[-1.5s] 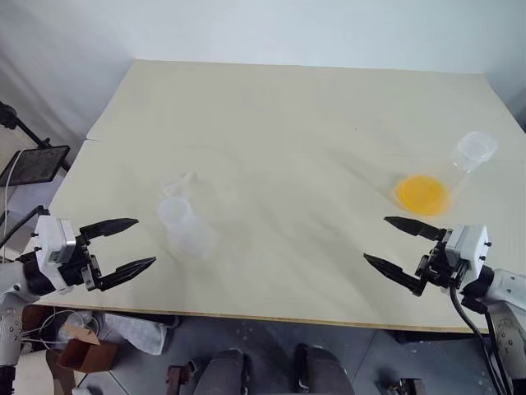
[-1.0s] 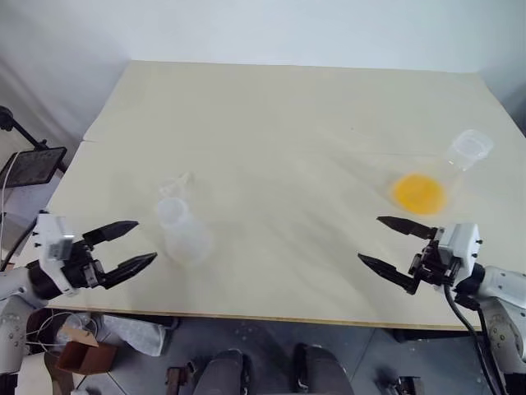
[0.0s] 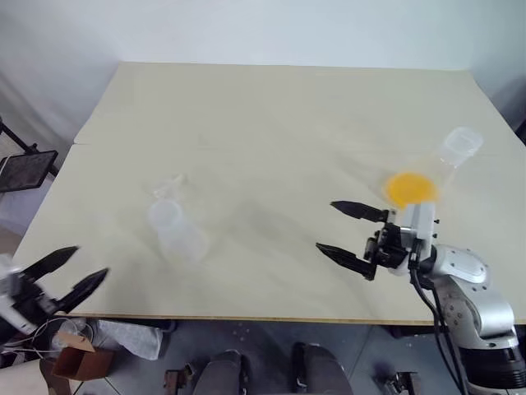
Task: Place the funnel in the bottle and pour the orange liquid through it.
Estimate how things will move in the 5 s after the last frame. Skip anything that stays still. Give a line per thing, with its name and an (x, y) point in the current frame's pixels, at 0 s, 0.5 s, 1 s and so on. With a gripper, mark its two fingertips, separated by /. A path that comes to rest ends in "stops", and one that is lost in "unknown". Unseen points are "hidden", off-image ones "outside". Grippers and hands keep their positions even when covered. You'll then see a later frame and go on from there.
translucent conical bottle: (178, 231) (182, 231) (187, 230) (206, 224) (293, 196) (307, 196) (303, 196) stops
clear plastic funnel: (168, 188) (172, 187) (176, 186) (179, 185) (183, 185) (182, 185) (181, 185) (181, 185) (188, 184) (205, 183) (211, 173)
clear plastic carafe: (432, 170) (437, 172) (441, 174) (445, 175) (450, 177) (448, 176) (445, 175) stops
left gripper: (80, 247)/(109, 268) (119, 231)/(143, 251) (158, 215)/(177, 234) (203, 195)/(217, 215) (299, 169)/(309, 190) (310, 170)/(320, 196) (245, 190)/(262, 217) (111, 241)/(143, 252) (88, 237)/(124, 244) (167, 181)/(196, 191) (169, 172)/(197, 183)
right gripper: (316, 244)/(330, 203) (316, 246)/(332, 206) (317, 248)/(334, 209) (324, 249)/(344, 212) (367, 267)/(399, 238) (367, 263)/(405, 235) (348, 252)/(380, 219) (318, 243)/(338, 204) (305, 238)/(322, 198) (308, 235)/(329, 197) (309, 235)/(330, 198)

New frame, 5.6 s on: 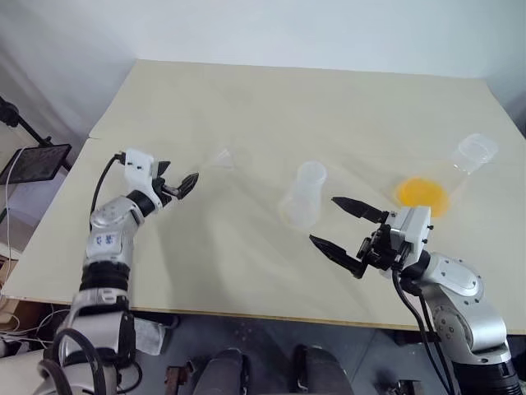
clear plastic funnel: (219, 161) (213, 167) (209, 174) (205, 181) (196, 184) (205, 182) (259, 152) (285, 150) (289, 165) (297, 172) (304, 171)
clear plastic carafe: (445, 175) (440, 173) (435, 171) (440, 173) stops
left gripper: (171, 161)/(199, 173) (178, 166)/(201, 182) (185, 179)/(202, 200) (183, 181)/(201, 200) (191, 179)/(209, 192) (203, 179)/(209, 183) (256, 148)/(258, 151) (286, 148)/(287, 151) (293, 161)/(295, 164) (305, 165)/(306, 168) (297, 151)/(299, 164)
right gripper: (309, 235)/(331, 199) (313, 236)/(337, 202) (317, 238)/(344, 205) (314, 236)/(340, 202) (312, 236)/(337, 201) (317, 238)/(342, 204) (340, 244)/(370, 210) (345, 244)/(379, 211) (341, 241)/(376, 210) (335, 239)/(372, 208) (341, 238)/(379, 208)

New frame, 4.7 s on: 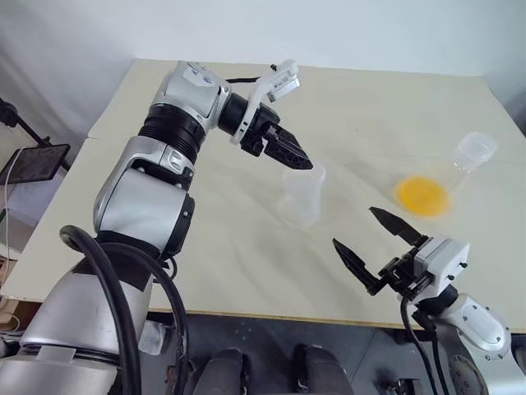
clear plastic funnel: (302, 174) (305, 169) (307, 164) (312, 165) (309, 164) stops
clear plastic carafe: (445, 175) (442, 174) (440, 174) (441, 174) (440, 173) (441, 169) (438, 163) (415, 155) (381, 144) (379, 125) (372, 112)
left gripper: (311, 165)/(313, 169) (287, 141)/(289, 160) (263, 116)/(265, 151) (220, 170)/(227, 207) (211, 183)/(224, 220) (214, 180)/(231, 216) (214, 180)/(231, 216) (215, 179)/(232, 215) (218, 177)/(235, 212) (219, 174)/(238, 209) (224, 175)/(241, 210)
right gripper: (333, 239)/(369, 207) (346, 238)/(385, 208) (358, 237)/(401, 209) (445, 253)/(494, 234) (461, 215)/(511, 206) (442, 147)/(489, 149) (438, 141)/(483, 142) (406, 138)/(448, 128) (354, 141)/(386, 112) (339, 143)/(358, 105) (330, 146)/(342, 106)

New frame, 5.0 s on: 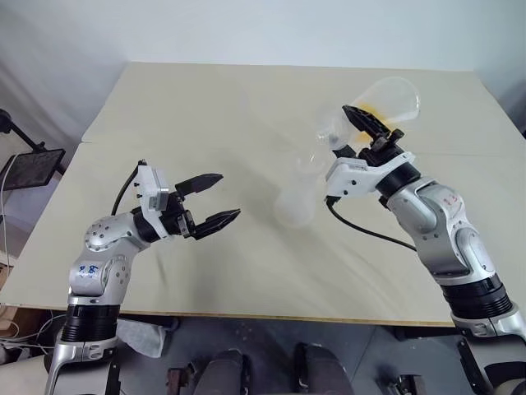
clear plastic carafe: (372, 112) (372, 109) (372, 104) (376, 105) (377, 103) (379, 101) (381, 98) (381, 97) (382, 95) (383, 92) (384, 89)

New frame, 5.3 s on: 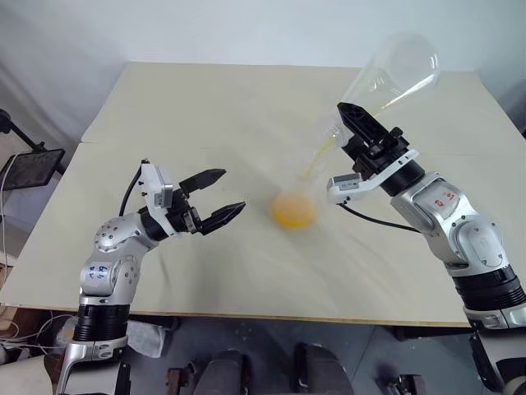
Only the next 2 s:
clear plastic carafe: (384, 88) (382, 99) (404, 134) (440, 164) (445, 169)
right gripper: (339, 145)/(337, 104) (338, 139)/(349, 98) (379, 133)/(412, 109) (444, 136)/(489, 138) (457, 140)/(511, 143)

